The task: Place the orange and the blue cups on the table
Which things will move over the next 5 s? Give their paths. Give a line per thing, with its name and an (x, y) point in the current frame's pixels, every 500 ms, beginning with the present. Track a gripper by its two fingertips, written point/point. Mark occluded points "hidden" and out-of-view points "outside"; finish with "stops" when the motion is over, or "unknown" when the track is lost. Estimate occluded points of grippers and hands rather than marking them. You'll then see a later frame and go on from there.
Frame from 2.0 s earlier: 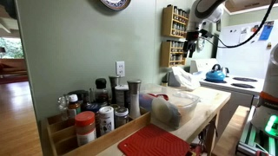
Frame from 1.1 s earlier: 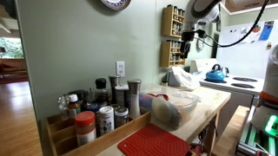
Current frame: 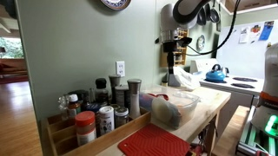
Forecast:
blue cup: (148, 101) (148, 101) (148, 101) (148, 101) (148, 101) (148, 100) (148, 89) (151, 73) (152, 75) (161, 73) (173, 84)
orange cup: (150, 98) (150, 98) (150, 98) (150, 98) (150, 99) (149, 97) (149, 87) (152, 71) (153, 72) (162, 71) (174, 82)
gripper: (170, 73)/(171, 74) (161, 81)/(160, 83) (157, 90)/(154, 92) (152, 92)/(149, 95) (151, 96)/(149, 98) (150, 97)/(150, 97) (149, 87)/(149, 88) (154, 71)/(153, 71) (154, 72)/(153, 72) (164, 70)/(163, 70) (175, 80)/(175, 81)

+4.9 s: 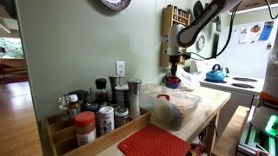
blue cup: (173, 83) (175, 90) (175, 94) stops
orange cup: (173, 81) (176, 88) (176, 92) (175, 93) (175, 94) (175, 94) (175, 94) (175, 94) (174, 93) (178, 86) (187, 85)
gripper: (174, 79)/(174, 79) (177, 86)/(177, 86) (176, 90)/(175, 91) (176, 87)/(174, 89) (178, 81)/(174, 84) (178, 85)/(175, 88) (177, 89)/(174, 92) (175, 92)/(173, 94) (174, 94)/(174, 94) (176, 85)/(176, 85) (188, 81)/(188, 81)

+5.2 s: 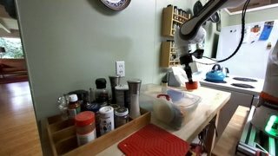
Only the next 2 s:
orange cup: (192, 86) (191, 93) (189, 98) stops
gripper: (192, 84)/(192, 84) (191, 91)/(191, 91) (188, 96)/(188, 96) (186, 86)/(185, 86) (185, 68)/(179, 69)

